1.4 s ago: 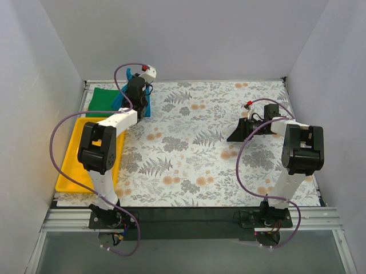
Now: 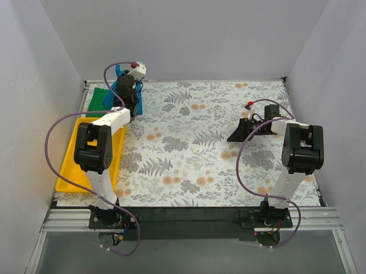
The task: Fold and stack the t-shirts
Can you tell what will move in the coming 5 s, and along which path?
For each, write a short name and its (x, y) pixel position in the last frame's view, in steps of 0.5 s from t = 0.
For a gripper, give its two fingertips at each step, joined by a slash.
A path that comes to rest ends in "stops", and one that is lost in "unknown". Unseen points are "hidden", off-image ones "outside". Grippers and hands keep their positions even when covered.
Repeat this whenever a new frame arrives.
blue folded t-shirt: (123, 95) (121, 96) (119, 98) (118, 99) stops
robot's left gripper: (123, 81)/(123, 81) (120, 82)/(120, 82) (117, 85)/(117, 85) (93, 86)/(105, 75) (110, 88)/(120, 74) (128, 127)/(135, 113) (114, 117)/(117, 101) (95, 107)/(95, 96) (99, 113)/(99, 107) (99, 108)/(99, 108) (93, 103)/(93, 103)
robot's right gripper: (227, 140)/(231, 138) (227, 140)/(231, 139) (227, 141)/(231, 139) (227, 141)/(231, 139) (231, 143)/(236, 139) (243, 155)/(252, 145) (239, 158)/(247, 144) (235, 161)/(242, 148) stops

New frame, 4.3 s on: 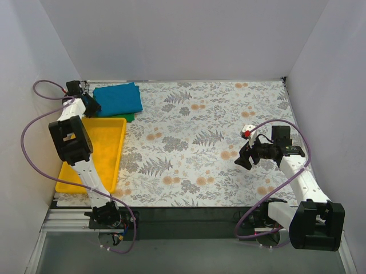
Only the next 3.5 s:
robot's left gripper: (100, 112)/(100, 108) (96, 105)/(96, 105) (92, 100)/(92, 100) (88, 100)/(89, 98) (95, 105)/(96, 96) (134, 126)/(139, 117) (127, 131)/(134, 121) (125, 133)/(132, 123)
robot's right gripper: (234, 161)/(241, 149) (234, 162)/(241, 149) (234, 162)/(241, 149) (234, 162)/(241, 150) (234, 162)/(241, 150) (249, 142)/(267, 133) (266, 132)/(289, 132) (268, 132)/(289, 134)

